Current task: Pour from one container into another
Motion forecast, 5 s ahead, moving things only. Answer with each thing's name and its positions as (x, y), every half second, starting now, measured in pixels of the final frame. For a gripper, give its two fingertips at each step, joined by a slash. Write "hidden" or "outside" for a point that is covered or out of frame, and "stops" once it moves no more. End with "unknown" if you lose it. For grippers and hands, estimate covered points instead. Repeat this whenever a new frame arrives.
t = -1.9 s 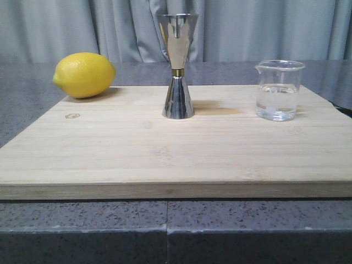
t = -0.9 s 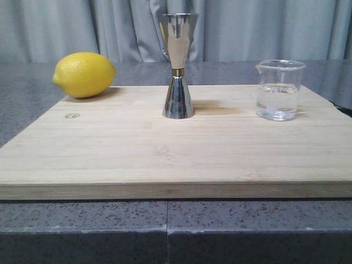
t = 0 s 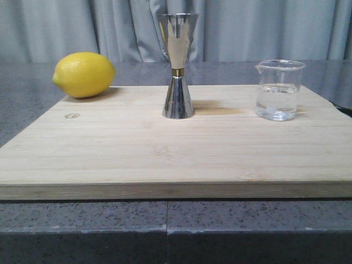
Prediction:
robot's left gripper: outside outside outside outside outside outside (90, 26)/(100, 23) (162, 62)/(176, 67) (187, 74)/(202, 80) (194, 73)/(199, 75) (195, 72)/(199, 74)

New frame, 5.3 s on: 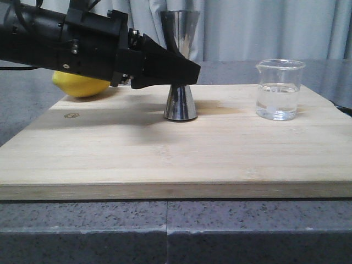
small glass beaker: (279, 90) (279, 90) (279, 90) (279, 90) (279, 90) (279, 90) (280, 90) (276, 66) (265, 28) (254, 5) hidden
robot's right gripper: outside outside outside (310, 52)/outside (266, 93)/(310, 87) (244, 105)/(285, 99) (251, 103)/(276, 100) (255, 88)/(280, 85) (239, 49)/(262, 41) (221, 14)/(241, 1) (203, 3)/outside

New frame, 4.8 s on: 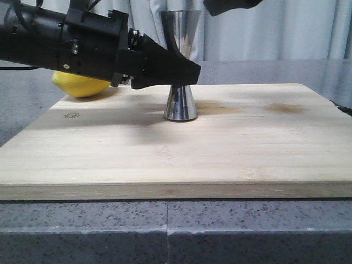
robot's right gripper: (211, 4)/outside (196, 14)/outside (207, 17)/outside (208, 22)/outside (205, 26)/outside (208, 26)/outside (211, 21)/outside (214, 16)/outside (213, 11)/outside (212, 7)/outside (209, 2)/outside

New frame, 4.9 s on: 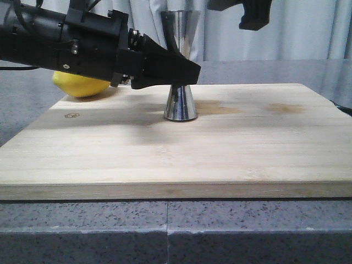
small glass beaker: hidden hidden hidden hidden (325, 21) (305, 51) (292, 78) (293, 84) stops
robot's right gripper: (211, 4)/outside outside (206, 9)/outside outside (297, 23)/(321, 18) (267, 68)/(286, 63) (265, 92)/(283, 87) (261, 94)/(290, 86) (275, 23)/(309, 15) (287, 2)/outside (287, 2)/outside

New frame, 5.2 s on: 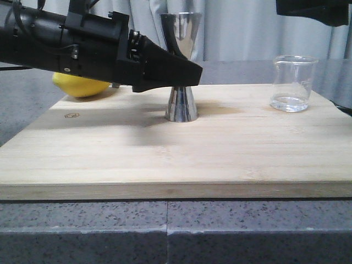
robot's left gripper: (197, 72)/(202, 76) (194, 66)/(206, 73) (173, 57)/(184, 61) (64, 20)/(71, 21) outside outside outside outside outside outside outside
robot's right gripper: (287, 2)/outside outside outside outside outside outside outside outside stops

